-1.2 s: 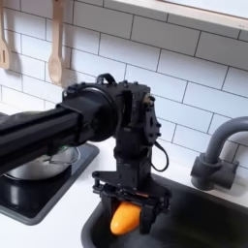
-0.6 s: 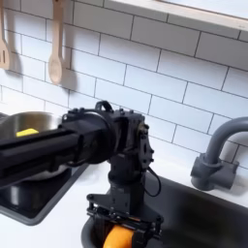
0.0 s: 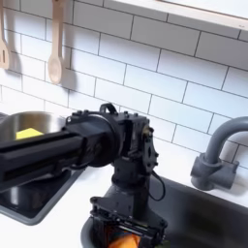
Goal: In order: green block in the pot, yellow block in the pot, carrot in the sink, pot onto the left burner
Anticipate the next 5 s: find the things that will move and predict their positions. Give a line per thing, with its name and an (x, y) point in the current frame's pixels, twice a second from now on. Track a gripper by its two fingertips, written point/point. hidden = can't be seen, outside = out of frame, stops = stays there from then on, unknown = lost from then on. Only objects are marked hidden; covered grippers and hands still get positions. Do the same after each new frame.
orange toy carrot: (128, 245) (133, 246) (134, 246) stops
gripper: outside (116, 231)/(150, 242) (102, 193)/(136, 201) (80, 166)/(114, 171) (76, 150)/(108, 153) (73, 139)/(104, 142) (58, 132)/(88, 134) (51, 139)/(81, 141) (57, 144)/(87, 147) (57, 145)/(87, 148) (66, 146)/(83, 148)

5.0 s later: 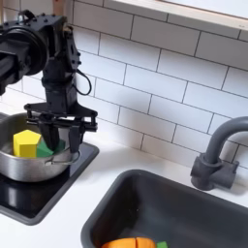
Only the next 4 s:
silver metal pot: (33, 147) (27, 147) (25, 147) (13, 142) (2, 138) (0, 137) (0, 135) (0, 132) (0, 132)
yellow block: (27, 145) (22, 145) (19, 145) (7, 141) (0, 136) hidden hidden hidden hidden
green block: (50, 149) (45, 149) (40, 148) (27, 143) (13, 137) (1, 131) hidden hidden hidden
gripper: (66, 146)/(83, 148) (75, 149)/(76, 149) (74, 149)/(75, 150) (62, 142)/(63, 142) (48, 136)/(49, 136) (28, 129)/(29, 129) (17, 124)/(17, 124) (13, 121)/(14, 121) (5, 118)/(16, 118)

